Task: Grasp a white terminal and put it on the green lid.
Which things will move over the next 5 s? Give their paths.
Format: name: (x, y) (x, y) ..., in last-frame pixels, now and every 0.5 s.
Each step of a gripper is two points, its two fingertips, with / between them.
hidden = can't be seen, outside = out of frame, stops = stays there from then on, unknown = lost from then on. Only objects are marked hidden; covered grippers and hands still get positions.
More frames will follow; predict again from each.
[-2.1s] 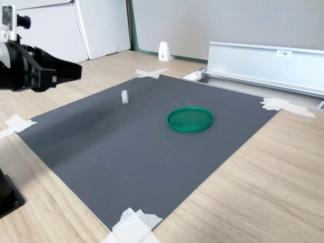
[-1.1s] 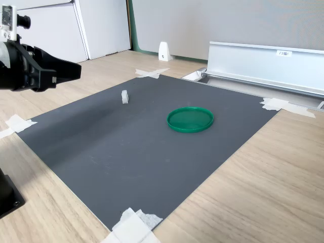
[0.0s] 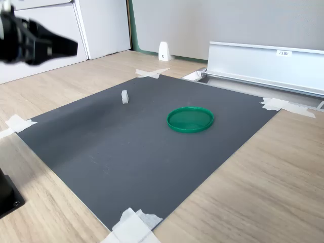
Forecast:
gripper: (70, 48)/(73, 49) (88, 39)/(90, 39) (107, 67)/(112, 68) (100, 45)/(133, 52) (113, 56)/(145, 61) (115, 74)/(144, 78) (121, 85)/(149, 90) (122, 87)/(149, 92) (117, 80)/(146, 85) (109, 78)/(136, 83) (113, 88)/(139, 93)

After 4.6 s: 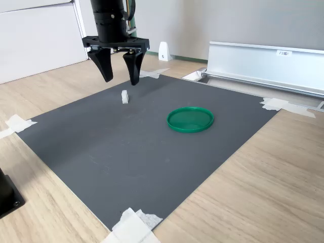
white terminal block: (125, 97) (125, 97) (125, 97) (125, 97) (121, 95) (156, 91) (178, 108) (188, 114) stops
gripper: (109, 78)/(136, 83) (114, 90)/(140, 94) (115, 94)/(140, 99) (122, 95)/(130, 97) (121, 93)/(125, 93) (156, 88)/(160, 89) (183, 112)/(187, 113) (186, 111)/(192, 112) (178, 111)/(203, 115) (175, 45)/(194, 42) (126, 14)/(126, 14)

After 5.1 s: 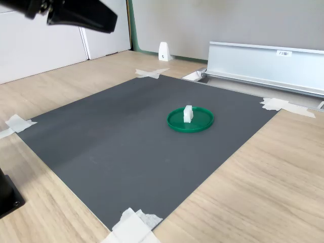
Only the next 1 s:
gripper: (112, 23)/(112, 23) (89, 62)/(89, 62) (89, 73)/(89, 73)

